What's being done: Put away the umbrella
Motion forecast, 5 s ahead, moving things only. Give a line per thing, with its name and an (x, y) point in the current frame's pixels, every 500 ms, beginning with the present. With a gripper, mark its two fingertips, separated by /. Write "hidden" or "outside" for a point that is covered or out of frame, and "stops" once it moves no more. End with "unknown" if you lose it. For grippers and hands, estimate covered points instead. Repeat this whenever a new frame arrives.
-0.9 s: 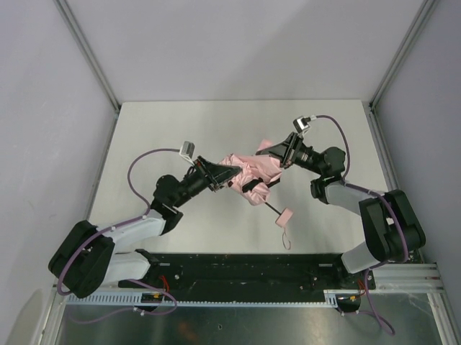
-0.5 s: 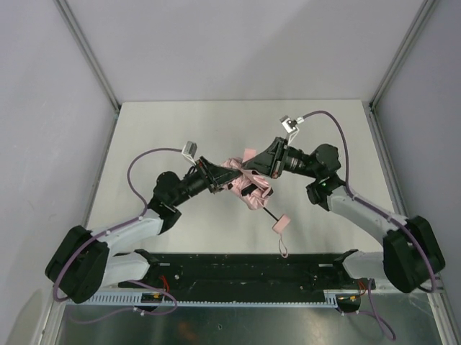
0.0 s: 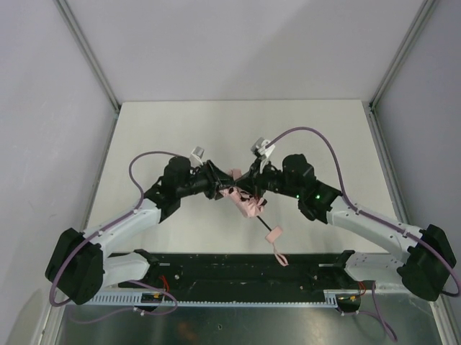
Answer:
pink folding umbrella: (248, 204) (239, 210) (237, 207) (234, 213) (230, 223) (227, 225) (225, 223) (224, 204) (223, 181) (234, 178) (242, 188)
robot's left gripper: (238, 186)/(241, 182) (234, 191)/(236, 187) (231, 189)/(233, 184) (229, 198)/(232, 192) (223, 207)/(226, 201) (218, 210)/(221, 205) (216, 209)/(220, 203) (220, 162)/(221, 156) (216, 154)/(218, 148) (227, 157)/(233, 161) (247, 185)/(253, 190)
robot's right gripper: (233, 182)/(233, 182) (229, 193)/(229, 193) (222, 187)/(222, 187) (218, 200)/(218, 200) (214, 209)/(214, 209) (211, 212)/(211, 212) (210, 210)/(210, 210) (206, 265)/(207, 262) (217, 246)/(221, 225) (267, 177)/(283, 171) (272, 184)/(288, 178)

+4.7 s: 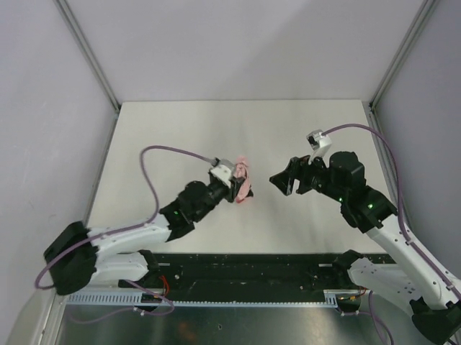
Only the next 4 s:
pink folding umbrella: (242, 181) (243, 192) (243, 203) (240, 206) (267, 163) (275, 148) (268, 196) (289, 215) (297, 217)
robot's left gripper: (239, 170)/(245, 175) (251, 191)/(256, 195) (246, 196)/(246, 202) (239, 183)/(240, 201) (198, 149)/(211, 161) (204, 156)/(219, 169) (204, 157)/(220, 171) (208, 160)/(222, 173) (207, 162)/(221, 174)
robot's right gripper: (271, 178)/(286, 172) (267, 194)/(282, 186) (248, 220)/(254, 205) (236, 216)/(235, 213) (262, 167)/(265, 167) (275, 130)/(279, 132) (263, 196)/(267, 198) (285, 215)/(297, 221) (296, 194)/(320, 201)

